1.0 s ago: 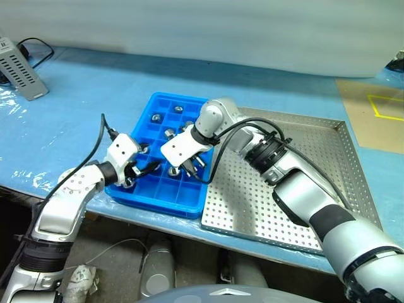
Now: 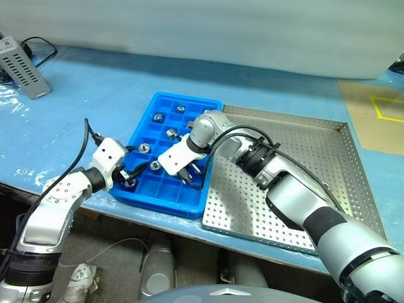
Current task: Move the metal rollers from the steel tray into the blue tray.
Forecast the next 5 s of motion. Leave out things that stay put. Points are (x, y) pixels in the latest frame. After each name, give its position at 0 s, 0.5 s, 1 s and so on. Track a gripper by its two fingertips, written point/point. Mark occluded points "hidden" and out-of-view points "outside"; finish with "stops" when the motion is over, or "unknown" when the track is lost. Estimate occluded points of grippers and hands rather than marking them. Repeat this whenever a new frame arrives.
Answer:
metal roller: hidden hidden (159, 137) (174, 143) (181, 149) (182, 153) hidden hidden hidden hidden hidden
metal roller: hidden hidden hidden hidden hidden hidden (284, 165) (273, 160) (273, 159) (240, 167) (207, 175)
metal roller: hidden hidden (302, 217) (302, 217) (302, 216) (293, 208) (273, 194) (265, 189) (265, 189) hidden hidden
left gripper: (149, 162)/(136, 147) (150, 162)/(137, 147) (150, 162)/(136, 147) (151, 163)/(138, 147) (171, 159)/(159, 144) (211, 157)/(201, 140) (234, 162)/(228, 144) (232, 163)/(227, 144) (228, 160)/(222, 142) (197, 158)/(186, 142) (165, 156)/(151, 142)
right gripper: (179, 177)/(175, 167) (174, 168)/(172, 158) (158, 140)/(158, 131) (174, 146)/(173, 136) (194, 140)/(193, 129) (244, 132)/(248, 124) (300, 151)/(311, 147) (279, 156)/(297, 153) (258, 163)/(277, 155) (230, 172)/(241, 162) (202, 181)/(206, 169)

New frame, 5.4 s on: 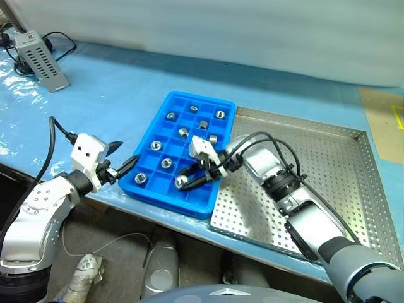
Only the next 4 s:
metal roller: hidden hidden hidden hidden (176, 156) (196, 153) (170, 156) (178, 154) (176, 154)
metal roller: (181, 182) (165, 195) (148, 205) (145, 208) (162, 200) (181, 191) (157, 200) (163, 196) (162, 197)
metal roller: hidden hidden (278, 198) (257, 174) hidden (187, 167) (164, 173) (171, 170) (169, 170)
left gripper: (140, 155)/(123, 142) (183, 158)/(171, 143) (234, 166)/(227, 148) (223, 158)/(217, 141) (151, 143)/(138, 129) (155, 150)/(140, 134) (186, 136)/(175, 119) (192, 139)/(176, 121) (194, 129)/(175, 110)
right gripper: (180, 189)/(177, 175) (212, 192)/(215, 176) (254, 191)/(266, 175) (241, 175)/(249, 166) (186, 161)/(188, 150) (186, 172)/(190, 154) (192, 165)/(198, 145) (205, 132)/(221, 116) (222, 122)/(241, 110)

